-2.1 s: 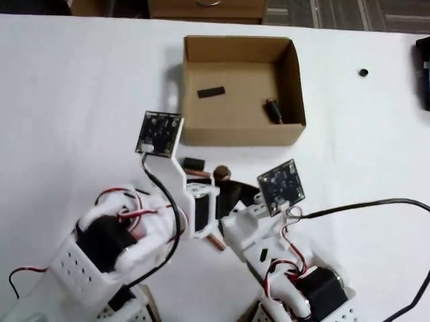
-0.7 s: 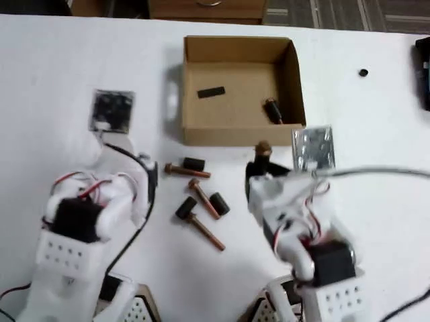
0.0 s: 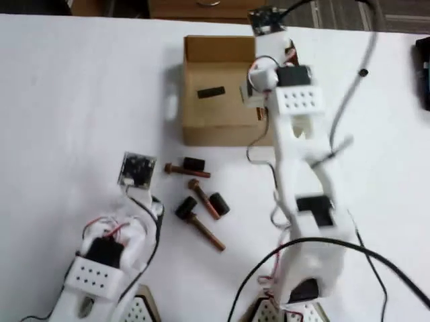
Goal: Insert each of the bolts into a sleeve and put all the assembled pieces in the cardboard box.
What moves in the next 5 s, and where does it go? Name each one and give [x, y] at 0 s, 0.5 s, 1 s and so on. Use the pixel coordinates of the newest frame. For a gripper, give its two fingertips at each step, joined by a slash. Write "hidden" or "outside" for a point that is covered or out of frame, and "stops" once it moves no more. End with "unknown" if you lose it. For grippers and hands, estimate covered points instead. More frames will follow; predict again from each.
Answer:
copper bolt: hidden [247, 115] hidden hidden [269, 111] hidden [269, 111] stops
left gripper: [148, 195]/[156, 200] [148, 194]/[155, 198] [148, 194]/[155, 198] [148, 194]/[155, 198] [148, 194]/[155, 198] [148, 194]/[155, 198] [148, 194]/[155, 198] [141, 192]/[148, 196] [130, 191]/[138, 194] [122, 191]/[130, 194] [122, 191]/[130, 194]
right gripper: [253, 96]/[265, 95] [251, 111]/[264, 108] [254, 110]/[269, 107] [256, 106]/[276, 103] [263, 89]/[288, 87] [267, 122]/[312, 98] [264, 190]/[314, 145] [251, 217]/[293, 166] [231, 214]/[269, 169] [210, 209]/[243, 174] [210, 209]/[232, 185]

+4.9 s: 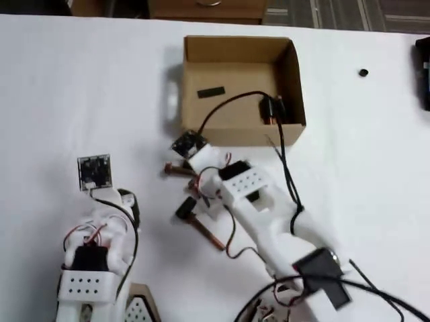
black sleeve: hidden hidden hidden hidden hidden [272, 156] [272, 155] [272, 149] [270, 139] [267, 137] hidden
left gripper: [122, 191]/[130, 194] [122, 191]/[130, 194] [122, 191]/[130, 194] [125, 191]/[133, 194] [134, 189]/[143, 192] [148, 185]/[157, 186] [161, 169]/[174, 173] [181, 164]/[207, 171] [188, 199]/[225, 202] [192, 212]/[230, 214] [188, 216]/[218, 223]
right gripper: [210, 209]/[232, 184] [211, 210]/[230, 189] [212, 206]/[227, 194] [217, 196]/[230, 188] [234, 182]/[247, 175] [258, 169]/[271, 162] [268, 162]/[280, 155] [266, 156]/[279, 149] [264, 147]/[277, 140] [262, 142]/[275, 136] [268, 137]/[280, 131]

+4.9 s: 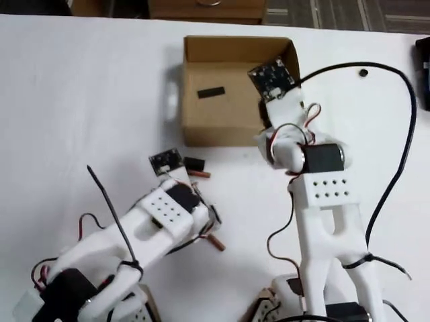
copper bolt: [205, 231] [205, 231] [202, 232] [199, 235] [196, 238] [196, 240] [196, 241] [193, 242] [192, 242] [190, 241] [187, 228]
left gripper: [188, 216]/[219, 223] [186, 216]/[216, 223] [180, 214]/[206, 222] [178, 215]/[201, 221] [180, 217]/[203, 221] [181, 219]/[204, 221] [182, 220]/[206, 222] [183, 231]/[206, 233] [182, 233]/[201, 236] [183, 232]/[194, 233] [181, 218]/[190, 218]
right gripper: [266, 138]/[279, 131] [274, 135]/[287, 130] [277, 133]/[290, 128] [277, 132]/[290, 127] [277, 132]/[290, 127] [276, 132]/[289, 127] stops

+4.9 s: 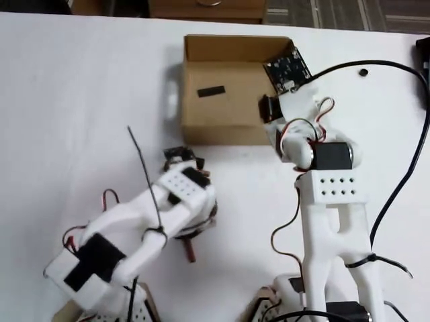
black sleeve: hidden hidden hidden [302, 129] [300, 161] [298, 193] [269, 205] [257, 208] [249, 210] [246, 209] [244, 208]
copper bolt: [185, 237] [193, 190] [187, 150] [187, 119] [223, 116] [259, 113] [233, 143] [233, 153] [238, 159] [240, 162] [240, 166]
left gripper: [179, 227]/[189, 227] [187, 181]/[197, 181] [185, 141]/[195, 143] [189, 111]/[199, 113] [221, 113]/[231, 116] [253, 114]/[263, 119] [229, 146]/[239, 152] [228, 157]/[239, 162] [233, 162]/[245, 167] [235, 165]/[246, 170] [235, 169]/[247, 173]
right gripper: [273, 131]/[286, 126] [274, 133]/[287, 127] [285, 130]/[298, 126] [294, 134]/[309, 131] [291, 164]/[308, 162] [288, 195]/[306, 194] [260, 207]/[276, 206] [248, 211]/[264, 209] [241, 212]/[257, 209] [238, 212]/[253, 209] [237, 211]/[251, 207]

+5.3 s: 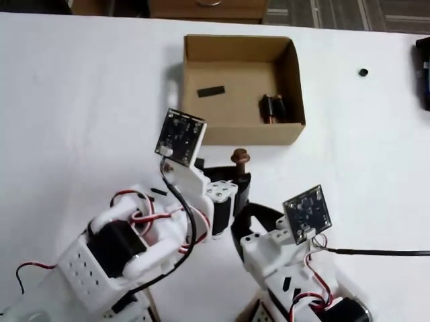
black sleeve: [243, 207] [241, 205] [239, 205] [239, 205] [241, 204] [246, 204] [249, 200] [246, 179] hidden hidden hidden
copper bolt: [241, 168] [237, 176] [234, 186] [234, 186] [240, 194] [246, 199] [249, 197] [247, 175] [244, 104] hidden hidden
left gripper: [236, 171]/[247, 175] [232, 180]/[243, 183] [230, 189]/[241, 193] [229, 190]/[241, 193] [231, 191]/[247, 201] [226, 171]/[245, 181] [213, 152]/[231, 165] [170, 161]/[183, 186] [153, 179]/[161, 193] [152, 184]/[160, 194] [155, 185]/[162, 194]
right gripper: [236, 210]/[251, 207] [234, 208]/[248, 203] [232, 209]/[247, 205] [232, 209]/[247, 205] [234, 208]/[249, 204] [238, 205]/[254, 202] [240, 199]/[258, 197] [236, 179]/[255, 177] [238, 111]/[253, 106] [239, 100]/[254, 95] [240, 107]/[255, 102]

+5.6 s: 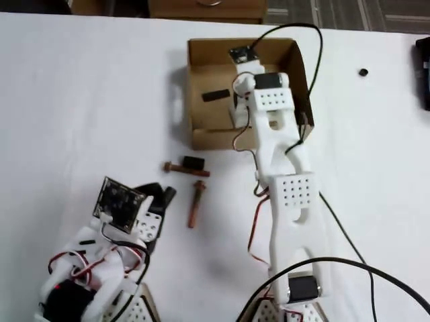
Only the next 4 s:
left gripper: [157, 186]/[165, 195] [157, 186]/[165, 195] [158, 186]/[165, 195] [151, 184]/[159, 193] [136, 184]/[144, 192] [117, 184]/[126, 192] [98, 185]/[107, 192] [91, 187]/[101, 194] [91, 188]/[101, 195]
right gripper: [241, 115]/[257, 111] [256, 90]/[282, 86] [267, 118]/[310, 102] [272, 186]/[327, 165] [253, 209]/[309, 192] [219, 201]/[276, 187] [186, 193]/[243, 182] [150, 190]/[208, 171] [148, 192]/[196, 177]

